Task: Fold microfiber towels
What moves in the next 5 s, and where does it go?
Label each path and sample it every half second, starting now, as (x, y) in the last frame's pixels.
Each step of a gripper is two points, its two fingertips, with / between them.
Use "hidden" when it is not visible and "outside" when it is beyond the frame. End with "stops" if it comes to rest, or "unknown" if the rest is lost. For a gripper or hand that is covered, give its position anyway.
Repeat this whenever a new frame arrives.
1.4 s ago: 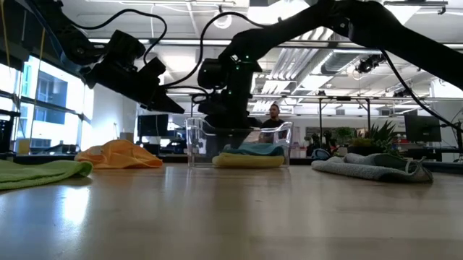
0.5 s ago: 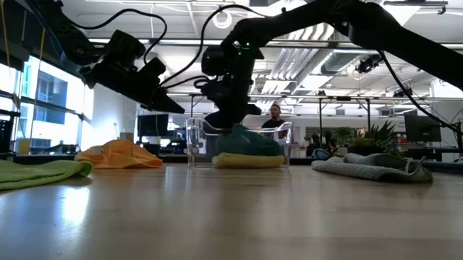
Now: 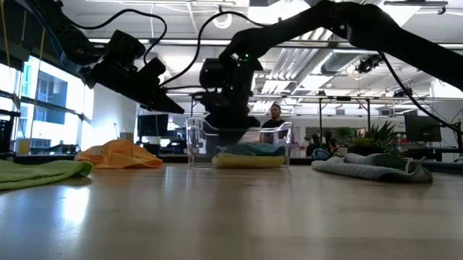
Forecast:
robot's left gripper: (184, 112)/(184, 112) (183, 112)/(183, 112) (184, 112)/(184, 112) (183, 117)/(183, 117) (199, 128)/(199, 128) (197, 127)/(197, 127) (198, 120)/(198, 120) (196, 122)/(196, 122) (198, 111)/(198, 111) (198, 100)/(198, 100) (190, 92)/(190, 92)
robot's right gripper: (222, 146)/(229, 149) (225, 142)/(228, 143) (228, 150)/(229, 151) (259, 111)/(260, 111) (262, 106)/(262, 106) (262, 109)/(262, 109) (297, 133)/(297, 133) (281, 133)/(281, 133) (304, 114)/(304, 114) (402, 129)/(400, 129) (394, 161)/(389, 157)

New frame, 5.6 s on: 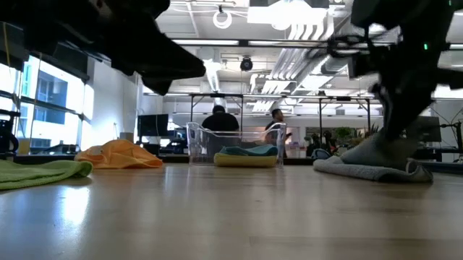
gray microfiber towel: (376, 161) (359, 129) (292, 110) (240, 98) (267, 112) (253, 116) (239, 105) (232, 96) (238, 94) (232, 93) (230, 92)
robot's left gripper: (207, 72)/(205, 69) (260, 78)/(260, 66) (246, 43)/(253, 20) (201, 22)/(215, 23) (174, 24)/(174, 22) (170, 17)/(168, 9) (208, 78)/(233, 59) (200, 72)/(228, 59) (215, 57)/(244, 40) (216, 53)/(245, 35) (215, 38)/(244, 14)
robot's right gripper: (389, 142)/(389, 141) (347, 49)/(347, 49) (291, 16)/(291, 16) outside (315, 22)/(315, 22) outside outside outside outside outside outside

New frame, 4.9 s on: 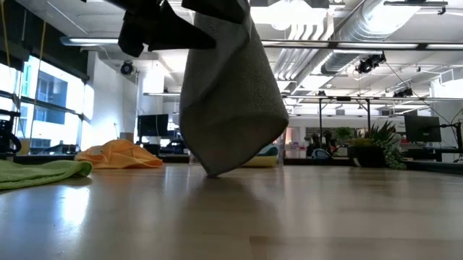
gray microfiber towel: (229, 92) (225, 90) (217, 87) (218, 84) (216, 78) (220, 83) (225, 87) (240, 91) (259, 97) (258, 95) (263, 100)
robot's left gripper: (216, 40)/(244, 17) (214, 31)/(242, 3) (210, 13)/outside (206, 41)/(234, 20) (216, 44)/(234, 31) (233, 32)/(234, 31) outside outside (191, 12)/(191, 12) (189, 17)/(189, 17) (158, 26)/(158, 26)
robot's right gripper: outside outside outside outside outside outside outside outside (322, 41)/(322, 41) (318, 40)/(318, 40) (358, 57)/(358, 57)

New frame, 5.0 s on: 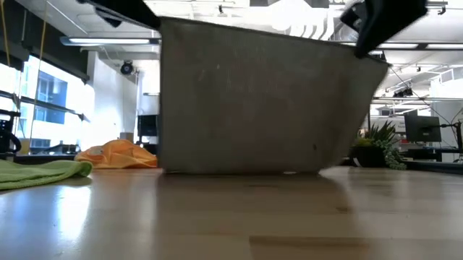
gray microfiber towel: (263, 100) (270, 138) (276, 175) (279, 190) (281, 190) (282, 189) (264, 184) (250, 180) (250, 181) (250, 182) (247, 184)
robot's left gripper: (158, 26)/(158, 26) (102, 78)/(102, 78) (61, 86)/(34, 72) (178, 95)/(177, 94) (213, 133)/(213, 133) (205, 158)/(205, 158) (196, 179)/(196, 179) (199, 143)/(199, 143) (201, 165)/(201, 164) (201, 180)/(201, 180) (186, 180)/(186, 180)
robot's right gripper: (358, 57)/(358, 57) (400, 68)/(400, 68) (441, 76)/(408, 93) (340, 143)/(339, 143) (342, 180)/(342, 180) (340, 169)/(340, 170) (320, 150)/(322, 154) (311, 151)/(320, 159) (292, 157)/(302, 168) (279, 138)/(279, 138) (314, 170)/(315, 172)

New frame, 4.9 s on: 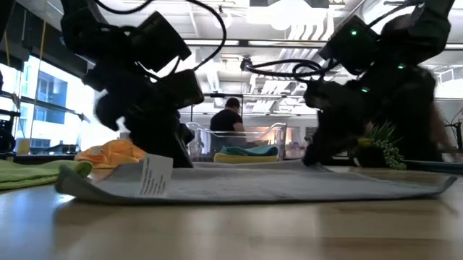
gray microfiber towel: (250, 183) (235, 186) (235, 186) (242, 176) (231, 163) (230, 162) (232, 164) stops
robot's left gripper: (189, 181)/(189, 181) (173, 133)/(173, 132) (150, 172)/(148, 170) (185, 139)/(185, 139) (207, 100)/(207, 100) (207, 97)/(207, 97) (201, 105)/(201, 105) (194, 112)/(194, 112) stops
robot's right gripper: (303, 162)/(305, 164) (318, 153)/(319, 158) (306, 140)/(309, 147) (298, 132)/(299, 139) (276, 101)/(273, 111) (258, 114)/(246, 126) (273, 122)/(263, 135) (304, 139)/(297, 151) (337, 153)/(343, 167) (324, 151)/(334, 168) (313, 153)/(325, 168)

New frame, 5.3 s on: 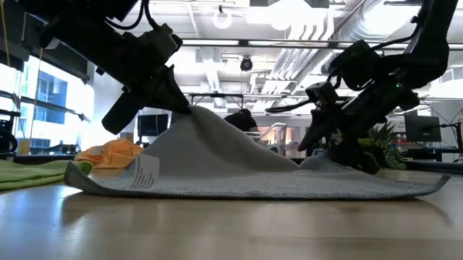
gray microfiber towel: (233, 167) (229, 164) (237, 163) (244, 161) (245, 162) (248, 170) (242, 178) stops
robot's left gripper: (191, 112)/(191, 112) (189, 108)/(189, 108) (179, 121)/(179, 121) (179, 110)/(179, 110) (175, 111)/(175, 111) (173, 123)/(173, 123) (160, 112)/(151, 124) (125, 120)/(109, 124) (109, 149)/(93, 153) (112, 151)/(98, 155) (116, 159)/(97, 165)
robot's right gripper: (299, 153)/(310, 169) (295, 157)/(298, 163) (295, 131)/(295, 132) (309, 125)/(309, 125) (327, 140)/(324, 138) (336, 101)/(328, 114) (335, 102)/(328, 115) (350, 122)/(340, 137) (339, 159)/(335, 172) (327, 148)/(318, 156) (324, 169)/(312, 171)

